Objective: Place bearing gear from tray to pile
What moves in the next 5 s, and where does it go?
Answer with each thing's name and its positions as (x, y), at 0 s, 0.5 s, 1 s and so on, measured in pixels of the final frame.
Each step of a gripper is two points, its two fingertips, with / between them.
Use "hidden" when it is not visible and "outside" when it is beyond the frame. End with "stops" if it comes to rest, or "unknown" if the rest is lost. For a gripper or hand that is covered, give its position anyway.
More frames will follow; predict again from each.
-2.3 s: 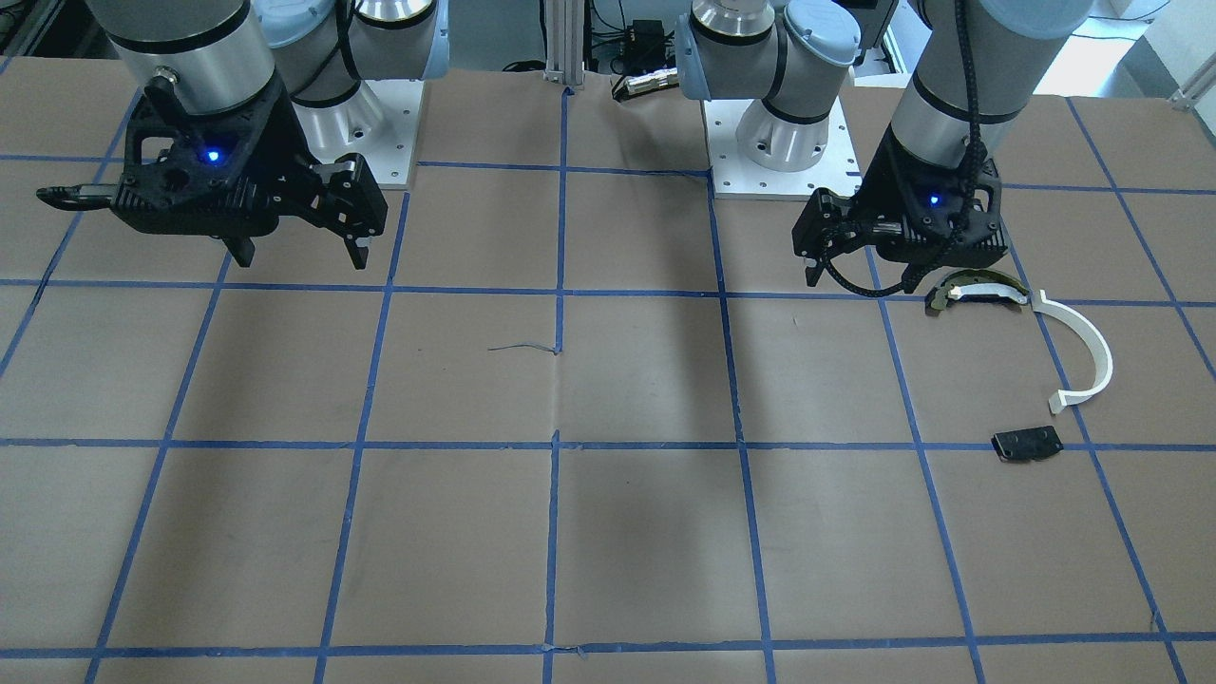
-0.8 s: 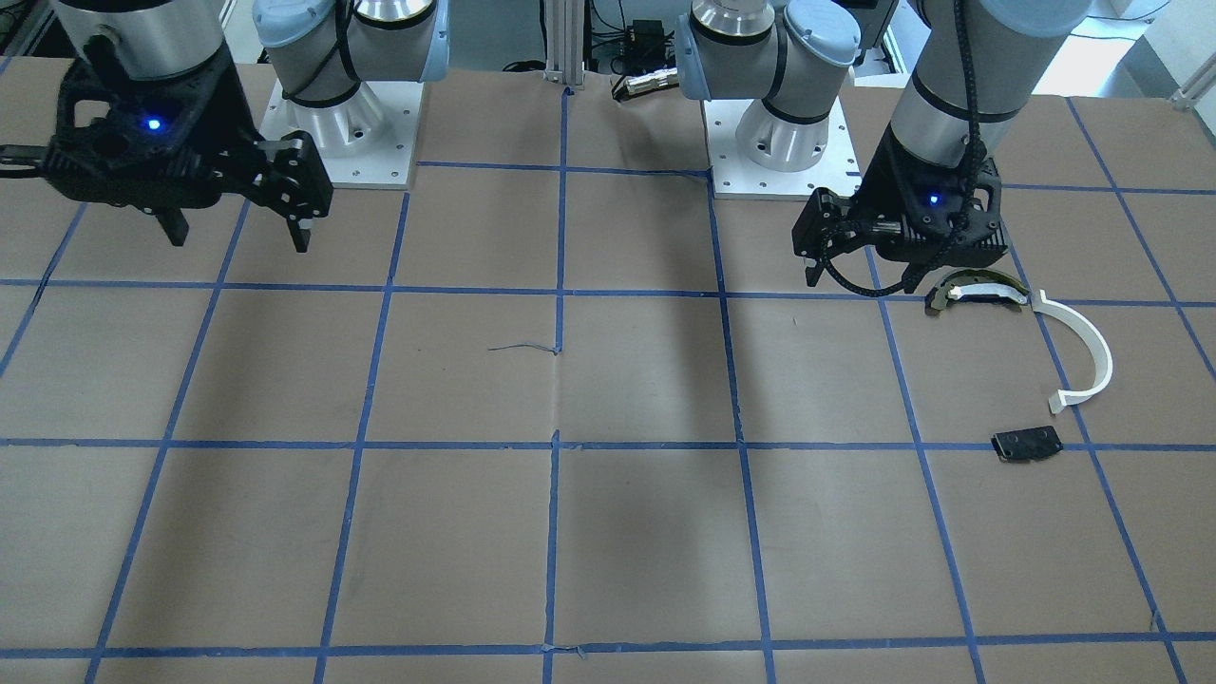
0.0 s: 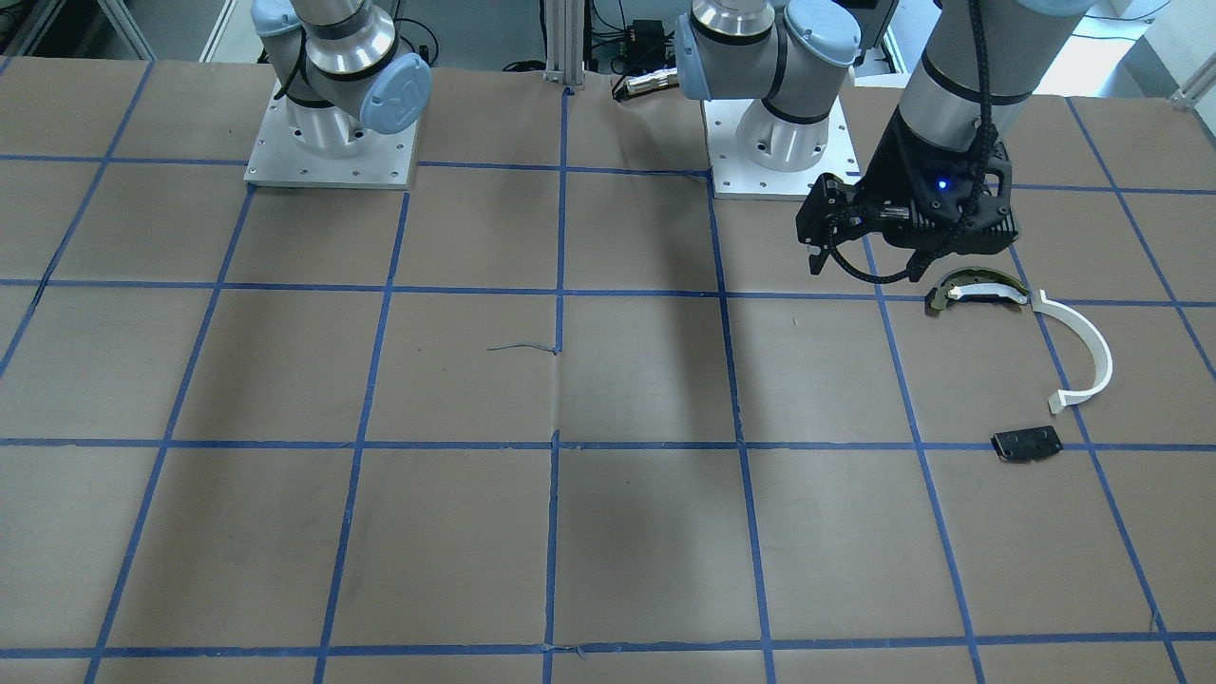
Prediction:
robot's right gripper: outside outside outside outside outside outside outside outside outside (105, 360)/(77, 367) (422, 351)/(400, 351)

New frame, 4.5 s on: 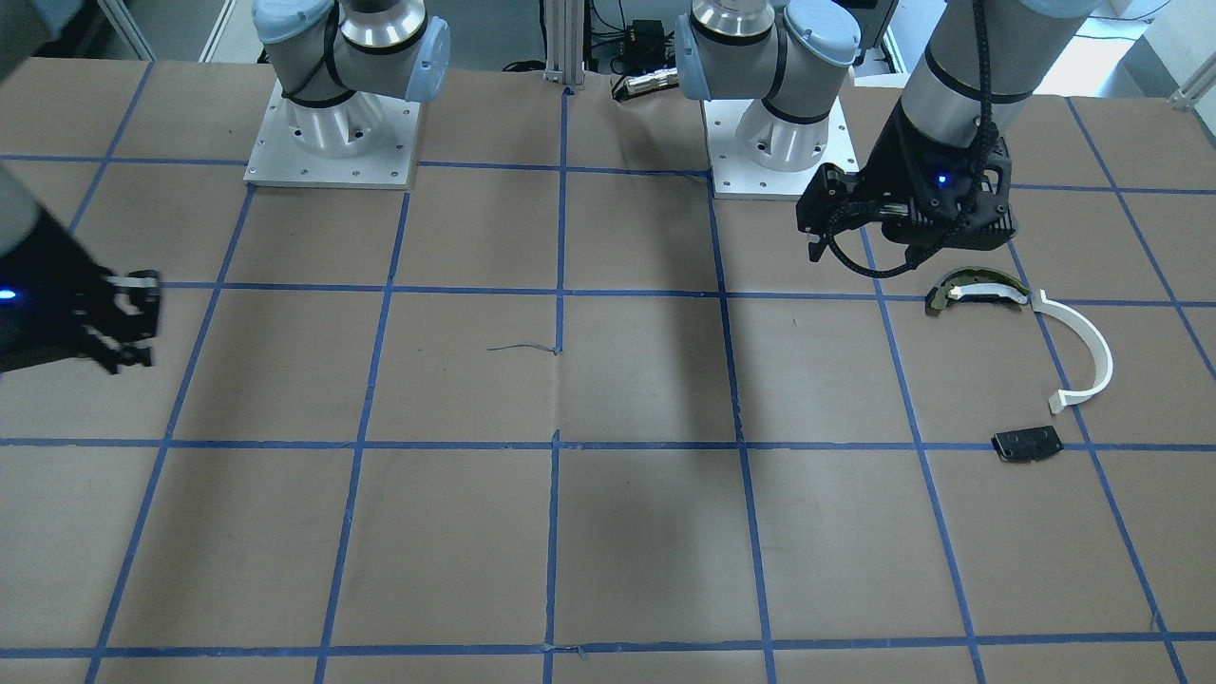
robot's left gripper: (902, 265)/(814, 258) (904, 263)/(816, 256) (910, 263)/(823, 258) (913, 280)/(829, 276) (896, 312)/(816, 309) (813, 382)/(734, 376) (694, 416)/(622, 400) (643, 431)/(578, 412) (634, 431)/(572, 413) (627, 427)/(571, 411) (610, 425)/(584, 418)
robot's right gripper: (117, 360)/(90, 366) (430, 351)/(407, 351) (535, 374)/(516, 375) (553, 387)/(513, 390) (489, 369)/(403, 368) (175, 360)/(63, 368) outside outside outside outside outside

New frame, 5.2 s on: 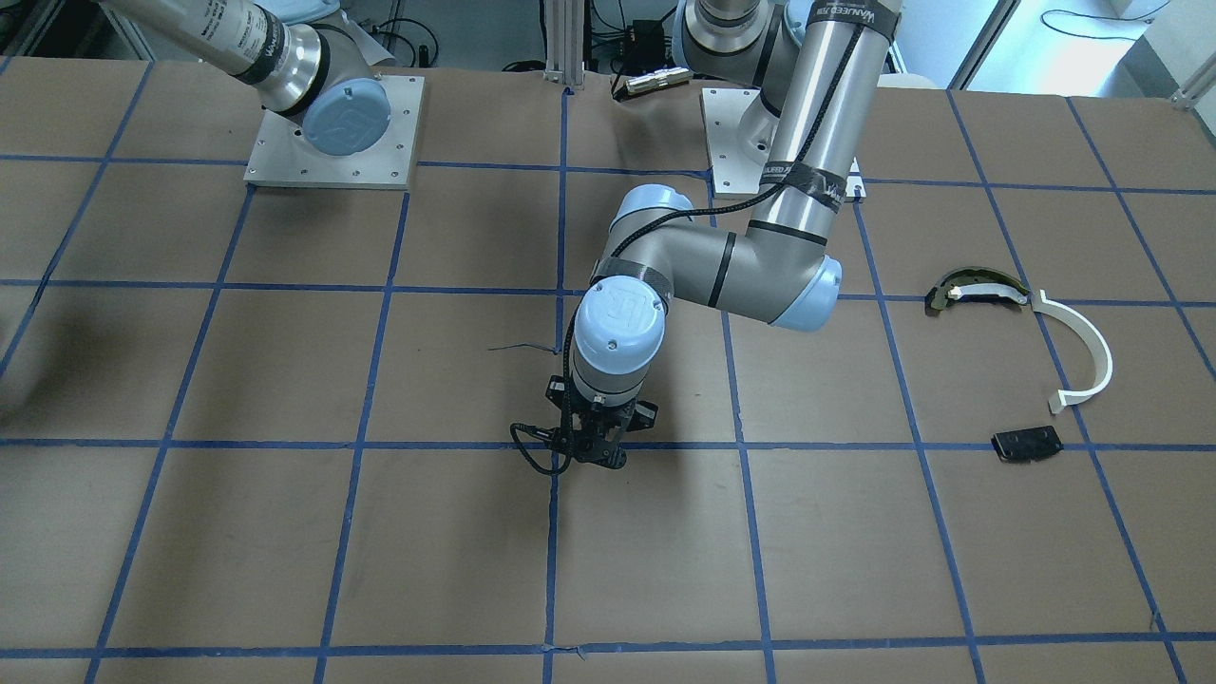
robot's left gripper: (606, 426)/(587, 420) (636, 436)/(619, 432) (851, 452)/(831, 453) (1001, 406)/(984, 408) (1052, 353)/(1037, 355) (1046, 349)/(1031, 351) (1028, 361)/(1015, 362) (1042, 359)/(1003, 364) (1079, 384)/(1011, 384) (1002, 425)/(927, 422) (878, 449)/(803, 442)
robot's right gripper: outside outside outside outside outside (34, 318)/(7, 335) (274, 336)/(248, 347) (496, 364)/(474, 371) (545, 387)/(527, 394) (562, 394)/(520, 409) (466, 366)/(380, 382)

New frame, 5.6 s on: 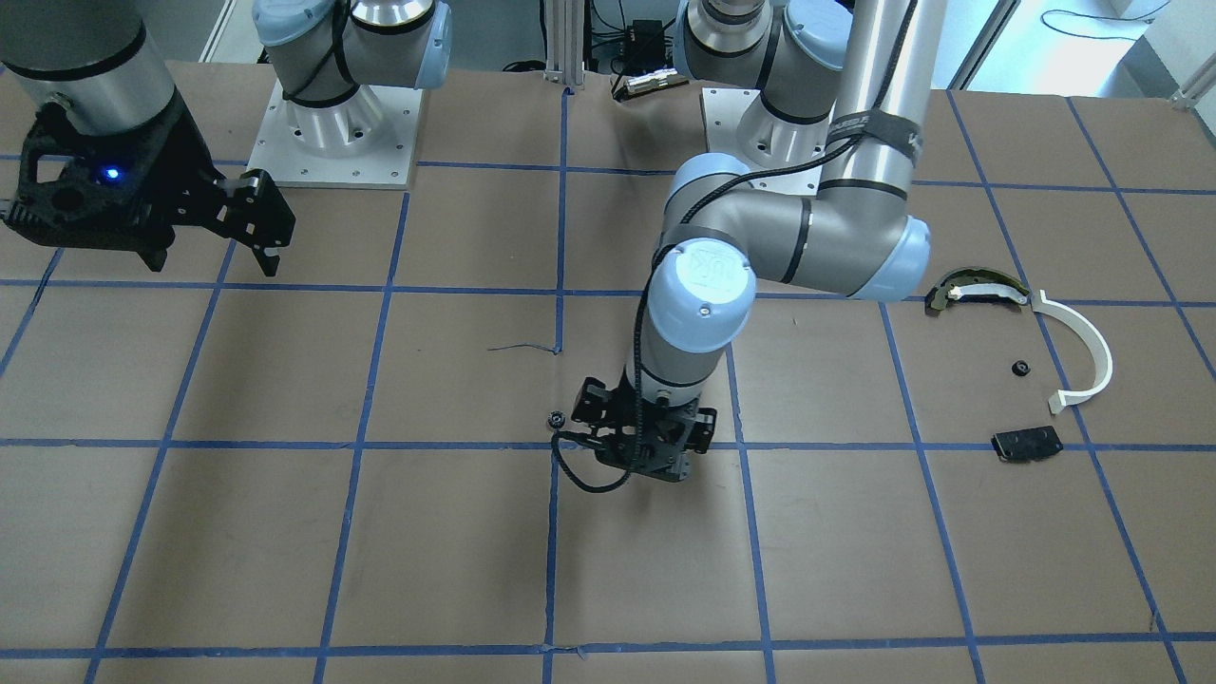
robot's left gripper: (673, 452)/(602, 433) (603, 447)/(538, 424) (592, 435)/(531, 411) (587, 432)/(534, 411) (582, 432)/(538, 414) (573, 430)/(547, 419) (575, 430)/(559, 424) (745, 451)/(726, 447) (972, 436)/(953, 435) (1035, 388)/(1020, 389) (1020, 366)/(1007, 367)
robot's right gripper: (271, 274)/(166, 269) (297, 266)/(192, 250) (347, 300)/(241, 290) (351, 303)/(245, 293) (363, 297)/(258, 290) (363, 285)/(257, 279) stops

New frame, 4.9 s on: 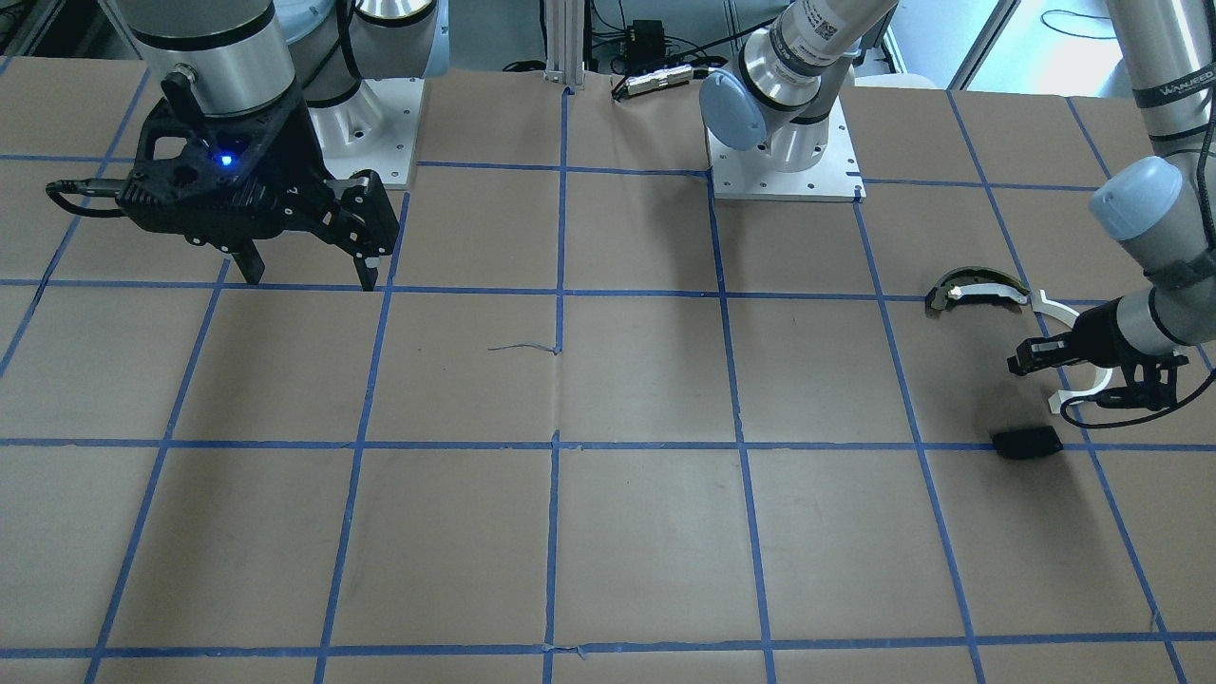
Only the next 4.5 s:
robot's left gripper: (1022, 367)/(1009, 368) (1017, 369)/(1004, 369) (1016, 369)/(1002, 370) (1034, 368)/(998, 370) (1099, 371)/(1037, 377) (1100, 369)/(1020, 373) (982, 337)/(898, 343) (899, 325)/(812, 324) (879, 314)/(791, 313) (878, 297)/(790, 296)

